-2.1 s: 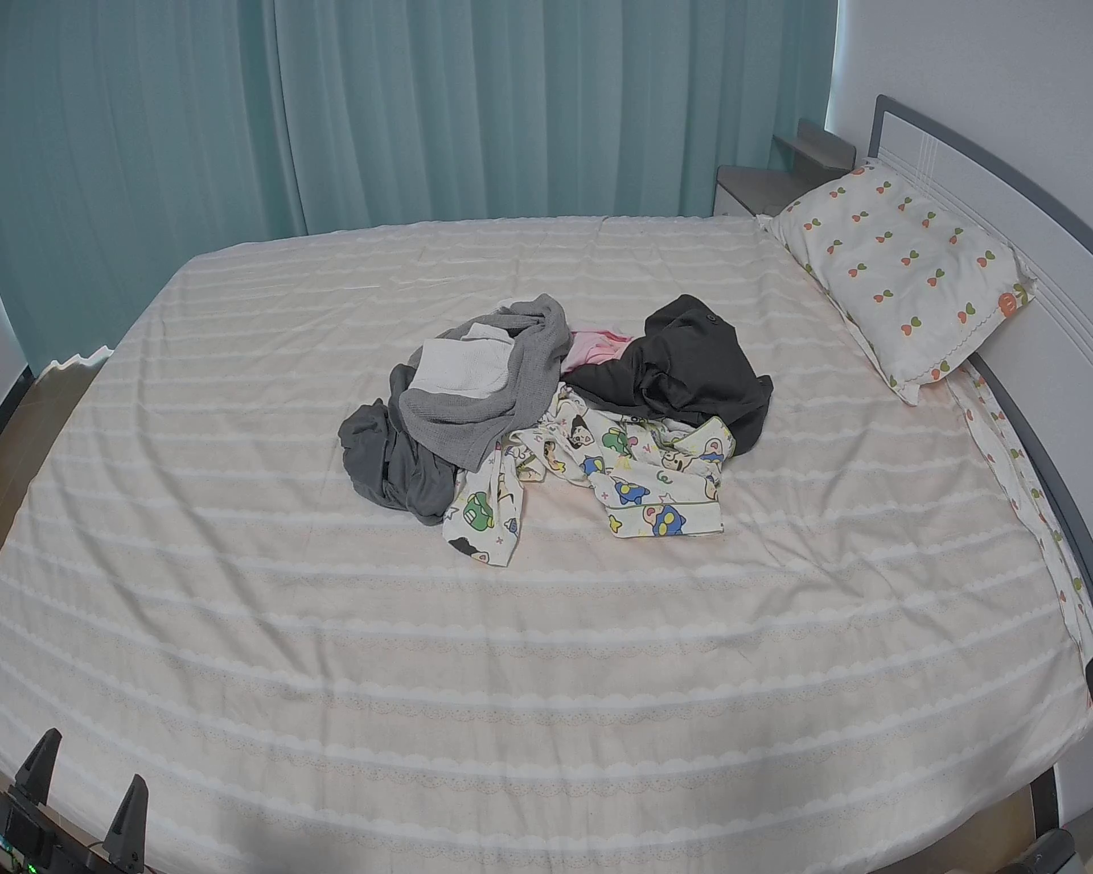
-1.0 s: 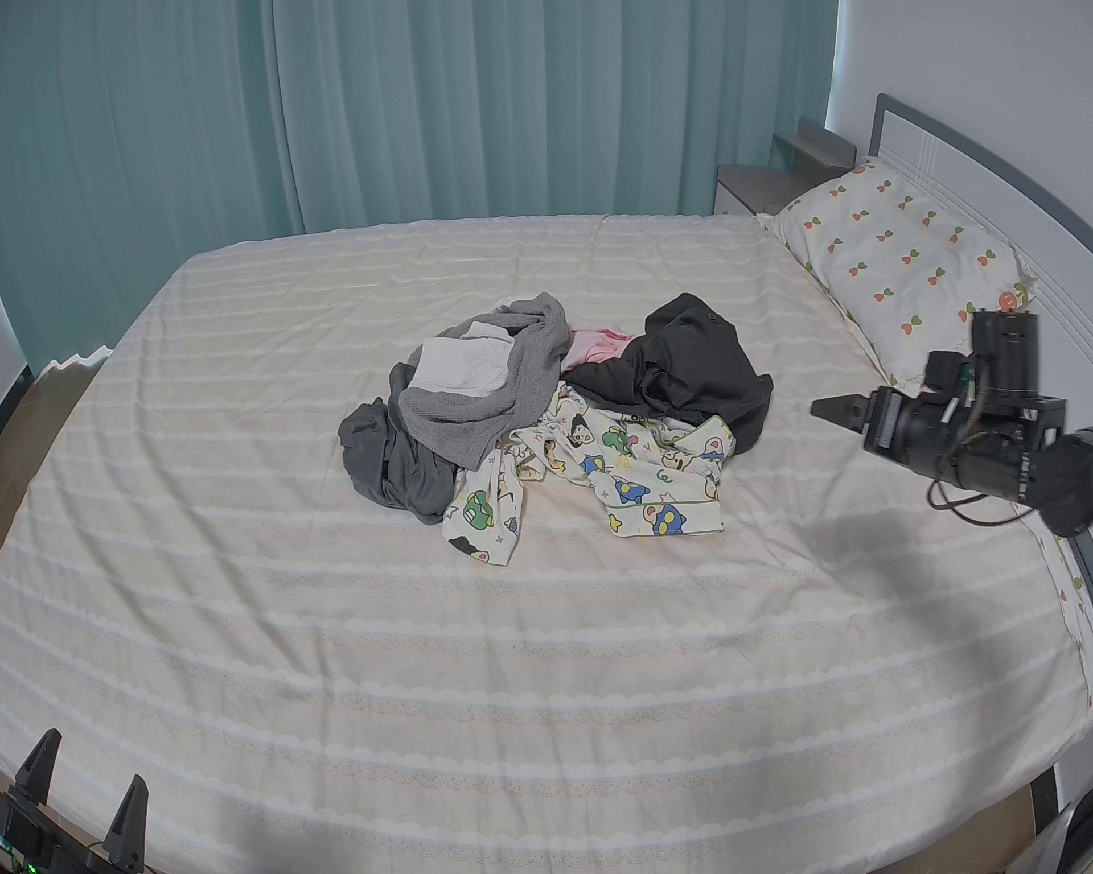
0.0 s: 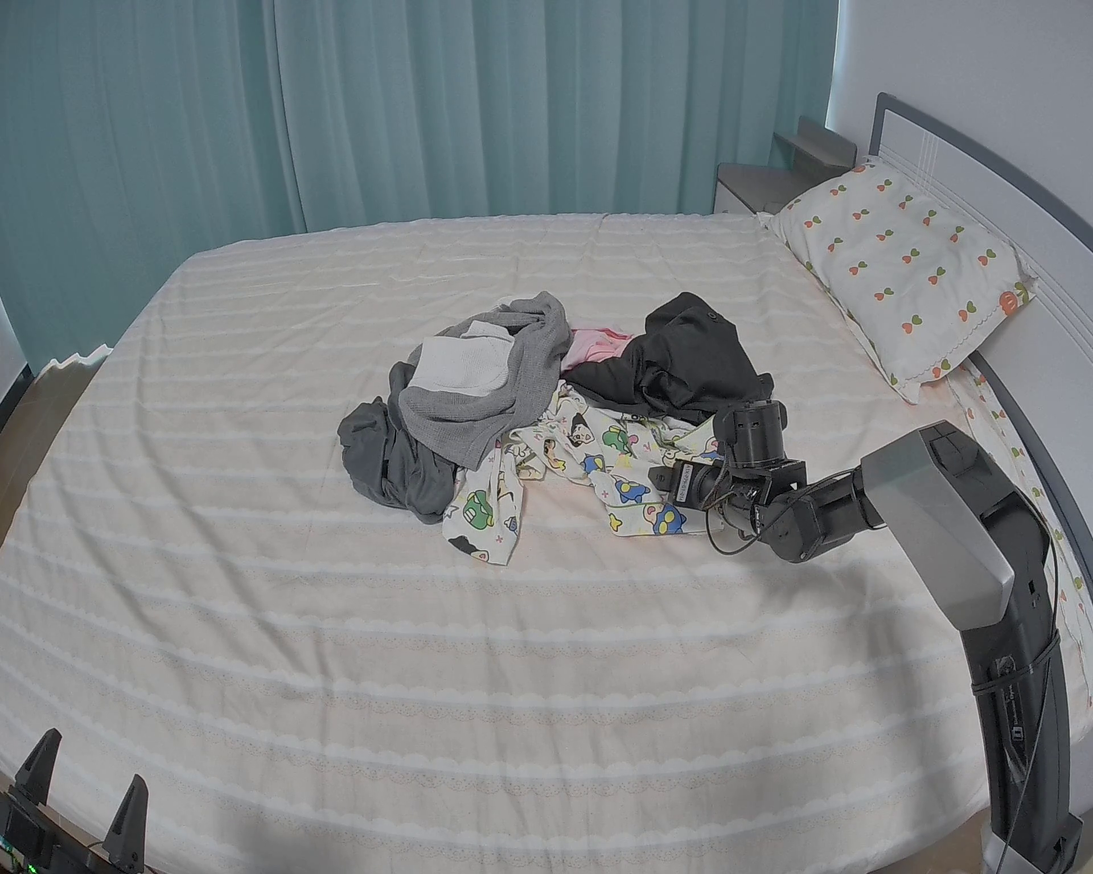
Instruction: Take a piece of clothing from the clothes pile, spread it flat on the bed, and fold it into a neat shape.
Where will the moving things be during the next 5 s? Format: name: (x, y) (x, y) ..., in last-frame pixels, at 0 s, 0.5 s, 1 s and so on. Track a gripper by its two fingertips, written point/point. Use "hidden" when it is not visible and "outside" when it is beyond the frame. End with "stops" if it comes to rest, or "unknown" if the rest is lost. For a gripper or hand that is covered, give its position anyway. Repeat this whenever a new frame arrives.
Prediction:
cartoon-print pajama shirt: (591, 468) (591, 468) (589, 468) (589, 468) (598, 469) (633, 474) (775, 497) (821, 461) (786, 429) (732, 397) (677, 365)
robot's left gripper: (58, 733)/(137, 776) (58, 733)/(137, 776) (58, 733)/(137, 776) (58, 733)/(137, 776) (58, 733)/(137, 776) (58, 733)/(137, 776) (58, 733)/(137, 776) (58, 731)/(138, 777) (3, 659)/(67, 719) (186, 625)/(248, 727) (437, 550)/(546, 621)
robot's right gripper: (656, 473)/(721, 486) (658, 478)/(722, 490) (659, 491)/(666, 492) (660, 500)/(663, 501) (670, 486)/(674, 488) (701, 399)/(704, 401) (906, 217)/(907, 221) (972, 111)/(970, 117) (943, 18)/(942, 25) outside outside

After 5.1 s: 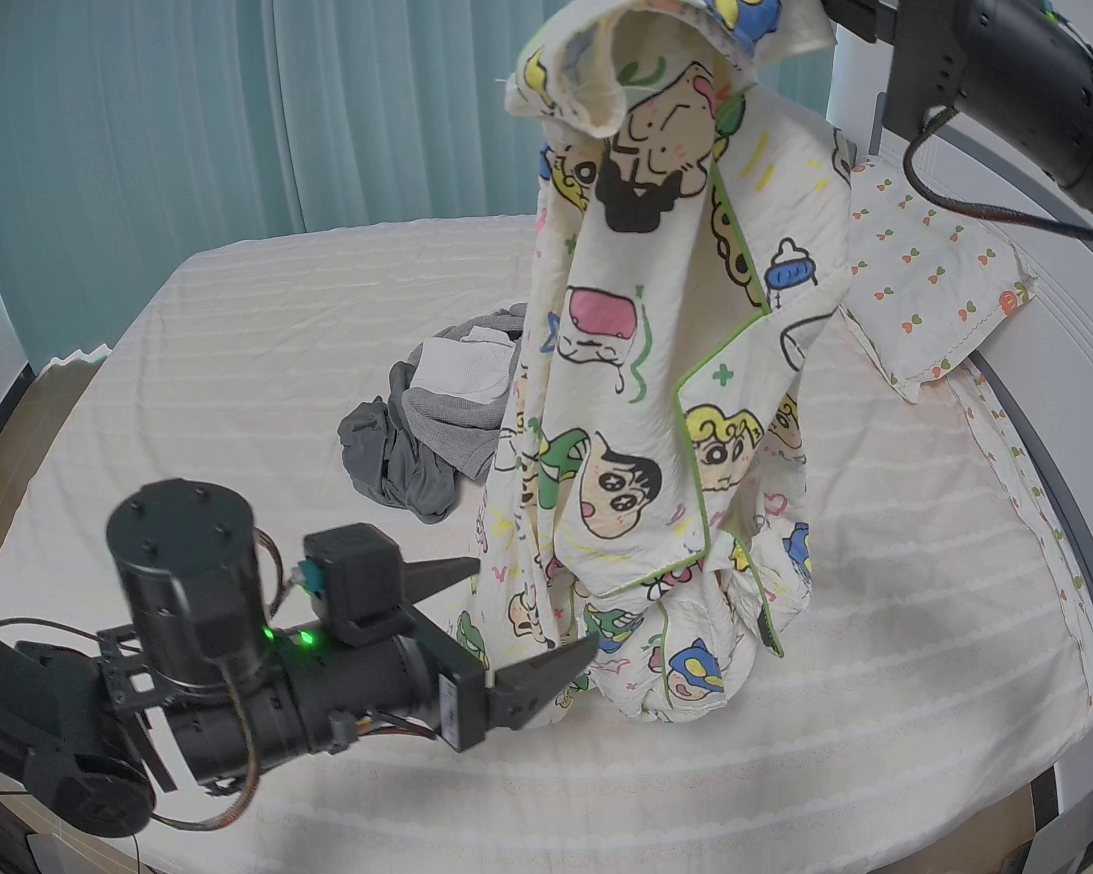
cartoon-print pajama shirt: (666, 359) (682, 346) (692, 340) (693, 345) (709, 391) (707, 421) (617, 339) (587, 391) (576, 427) (594, 369) (586, 386)
robot's left gripper: (476, 567)/(590, 636) (485, 619)/(595, 673) (488, 601)/(597, 644) (496, 587)/(600, 622) (524, 581)/(529, 582) (400, 409)/(404, 409) (229, 184)/(234, 181) (187, 191)/(191, 188) (181, 207)/(185, 204) (164, 189)/(167, 186) (136, 181)/(140, 177)
robot's right gripper: outside outside outside outside outside/(783, 5) (919, 131)/(920, 136) (986, 123)/(987, 128) (990, 223)/(991, 227) (991, 244)/(992, 249) (1023, 194)/(1023, 198) (1048, 178)/(1047, 183)

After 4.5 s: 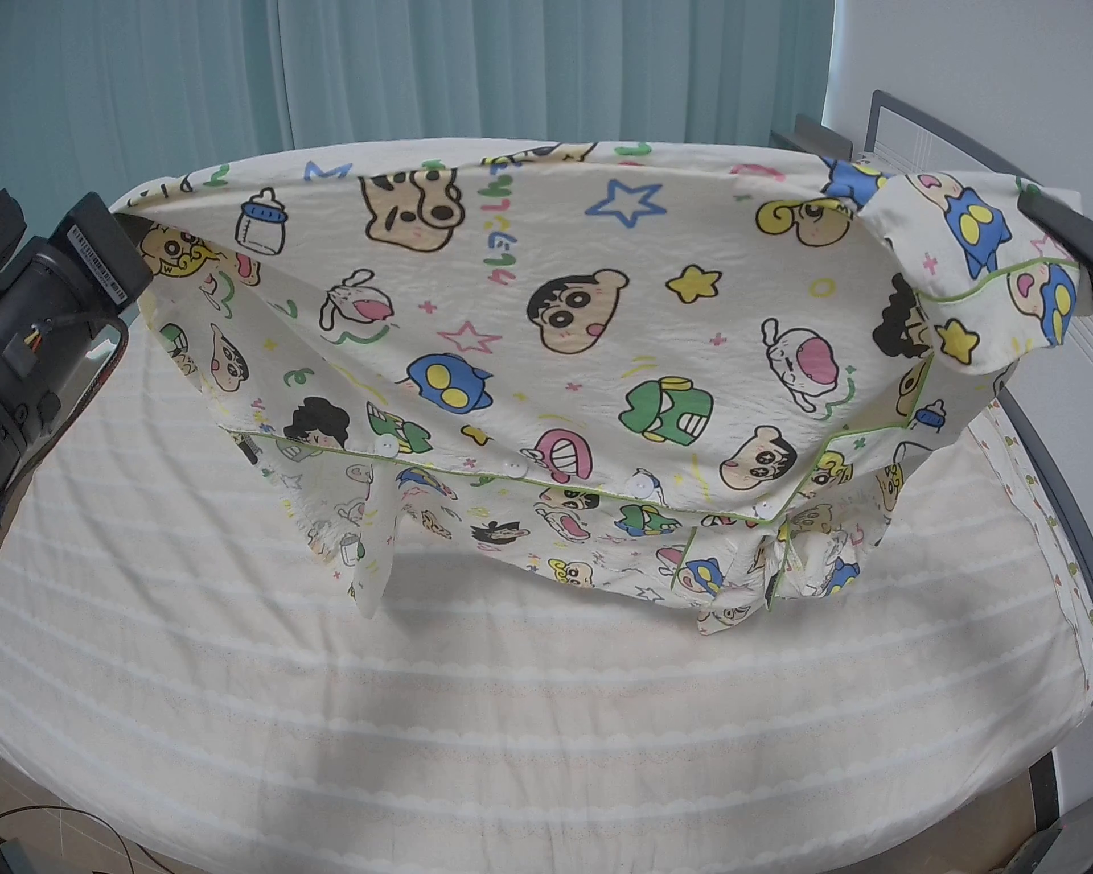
cartoon-print pajama shirt: (594, 369) (586, 386) (581, 386) (585, 376) (591, 389) (596, 386) (609, 394) (619, 417) (628, 442) (628, 562) (614, 601)
robot's left gripper: (164, 189)/(167, 186) (136, 181)/(140, 177) (119, 215)/(122, 212) (122, 220)/(125, 217) (126, 220)/(129, 217) (137, 228)/(140, 225) (144, 247)/(147, 245) (148, 276)/(151, 273) (142, 302)/(146, 300) (183, 425)/(186, 424) (248, 453)/(252, 453)
robot's right gripper: (1023, 194)/(1023, 198) (1048, 178)/(1047, 183) (1065, 174)/(1064, 179) (1073, 171)/(1072, 175) (1074, 168)/(1073, 173) (1071, 161)/(1070, 165) (1068, 161)/(1067, 165) (1074, 170)/(1073, 174) outside/(1092, 193) (1029, 333)/(1029, 336) (941, 369)/(943, 372)

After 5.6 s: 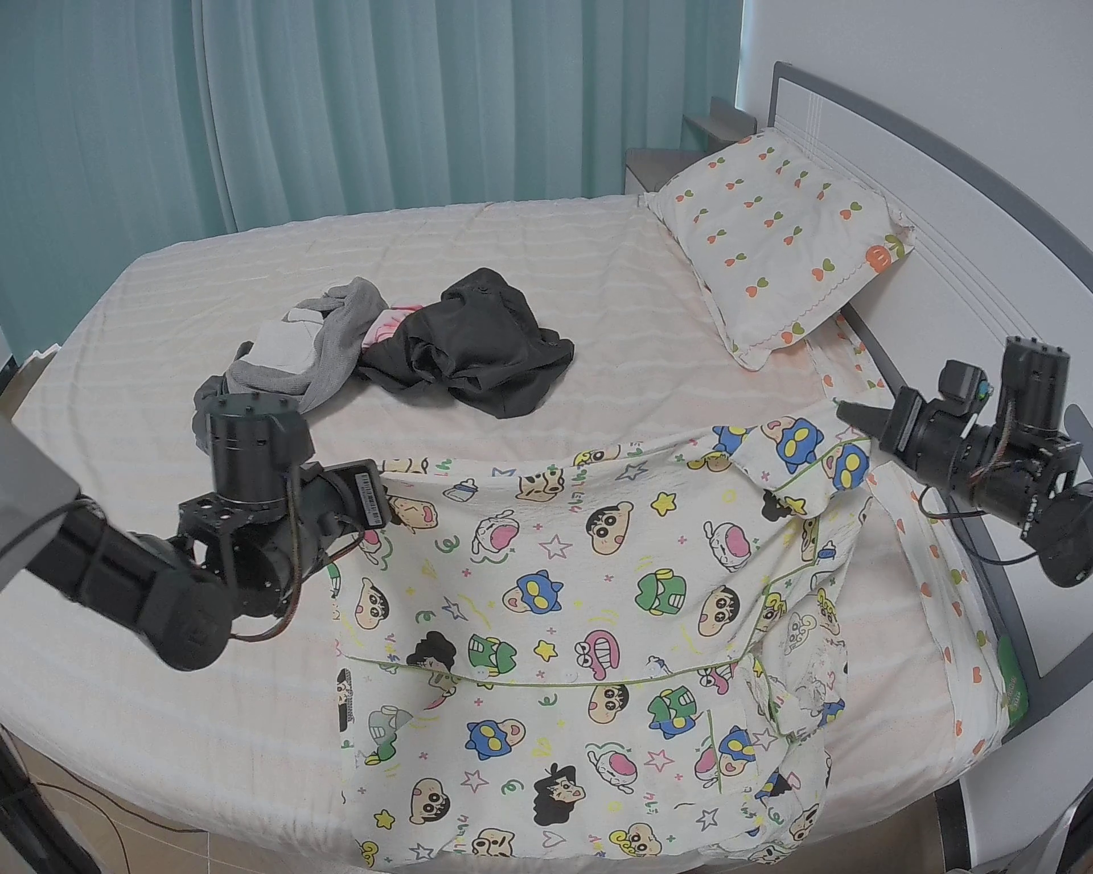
cartoon-print pajama shirt: (596, 649) (587, 657) (587, 667) (587, 667) (587, 667) (587, 667) (587, 667) (594, 666) (606, 663) (614, 659) (618, 657)
robot's left gripper: (352, 471)/(356, 471) (386, 481)/(389, 480) (335, 479)/(400, 448) (280, 469)/(341, 430) (243, 542)/(300, 487) (225, 553)/(271, 485) (223, 551)/(269, 483) (221, 553)/(268, 485) (221, 554)/(268, 487) (222, 557)/(269, 489) (248, 580)/(298, 517)
robot's right gripper: (839, 413)/(841, 415) (786, 434)/(789, 436) (753, 413)/(801, 444) (823, 434)/(860, 475) (844, 500)/(876, 540) (802, 569)/(840, 595) (787, 592)/(818, 610) (833, 586)/(835, 588) (872, 566)/(874, 567) (888, 562)/(889, 564) (878, 548)/(914, 573)

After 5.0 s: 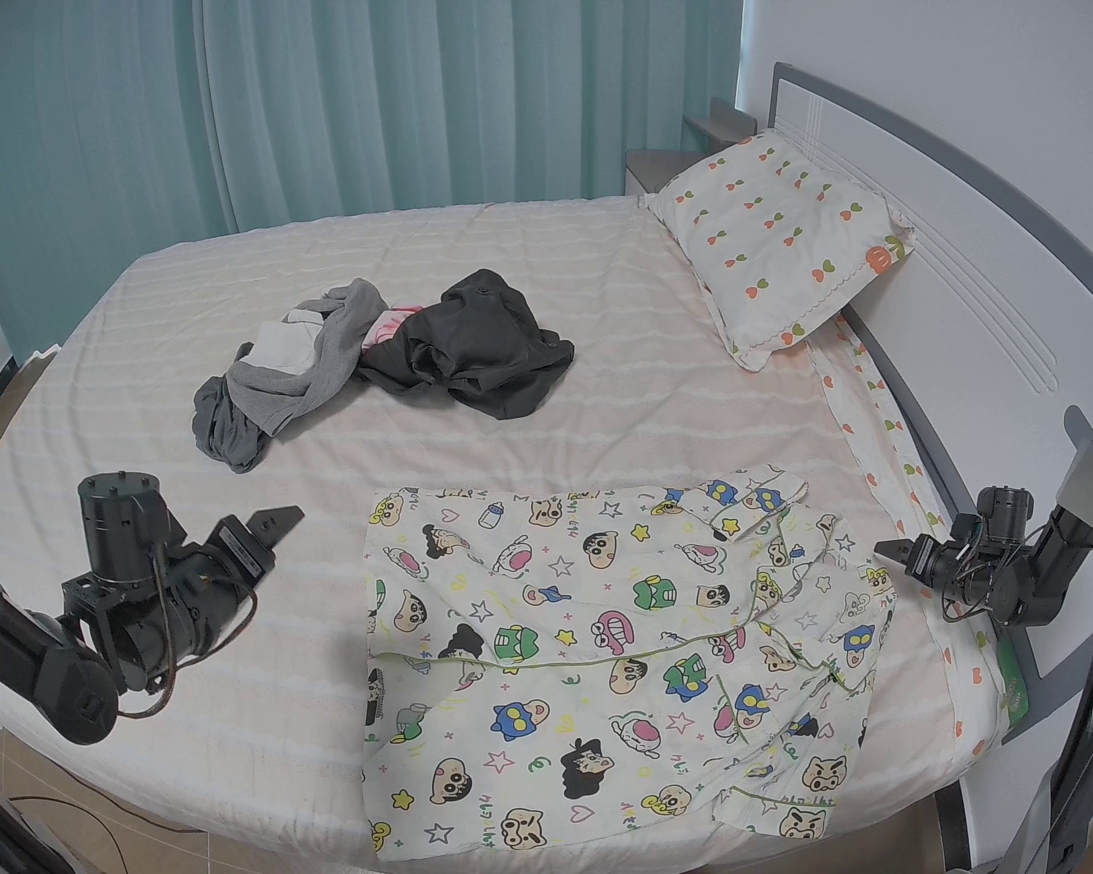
robot's left gripper: (248, 580)/(298, 517) (348, 709)/(412, 659) (369, 739)/(434, 694) (360, 769)/(424, 724) (366, 768)/(430, 720) (391, 758)/(457, 711) (401, 744)/(470, 695) (372, 715)/(444, 677) (400, 714)/(469, 681) (455, 759)/(532, 735) (507, 771)/(590, 758)
robot's right gripper: (878, 548)/(914, 573) (884, 523)/(921, 553) (879, 522)/(916, 552) (875, 524)/(913, 553) stops

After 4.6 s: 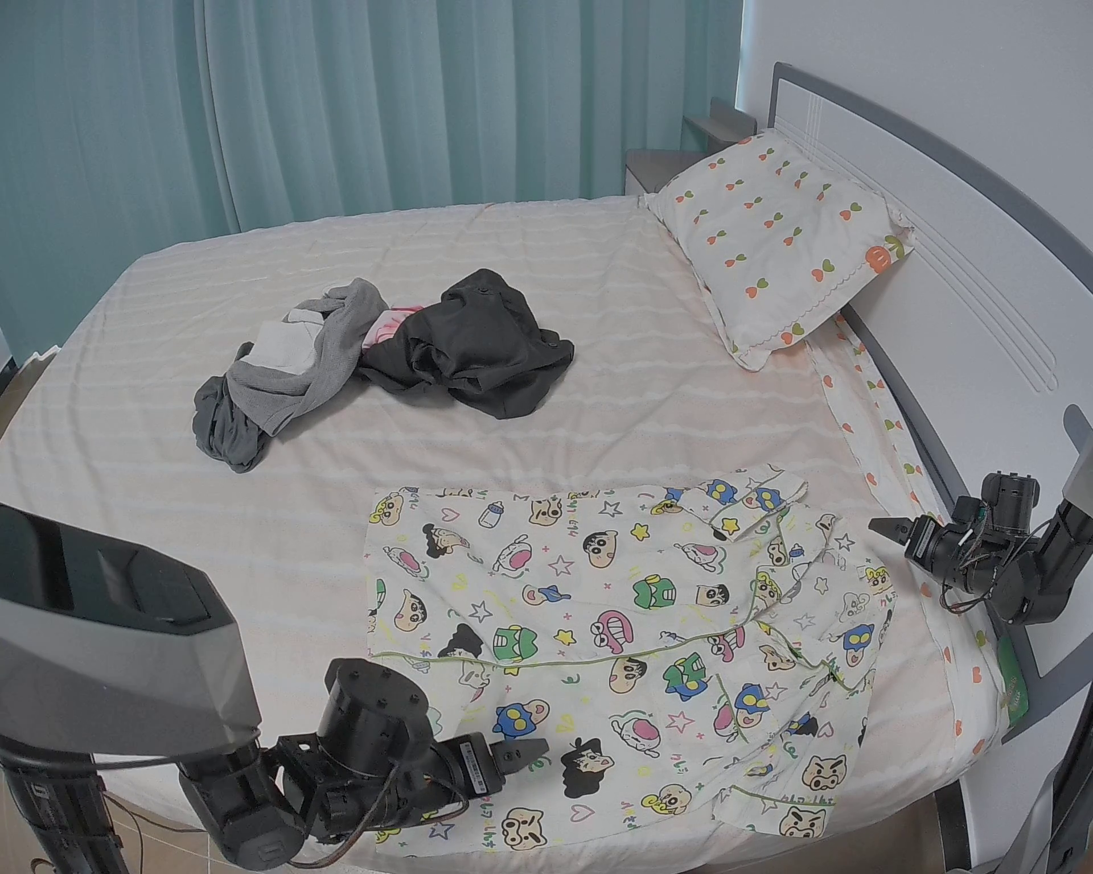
robot's left gripper: (463, 765)/(541, 743) (520, 759)/(601, 744) (521, 797)/(602, 790) (481, 821)/(566, 834) (456, 774)/(536, 774) (440, 742)/(516, 733) (534, 807)/(538, 807) (497, 786)/(501, 787) (400, 738)/(404, 737) (406, 806)/(472, 772) (423, 785)/(481, 737)

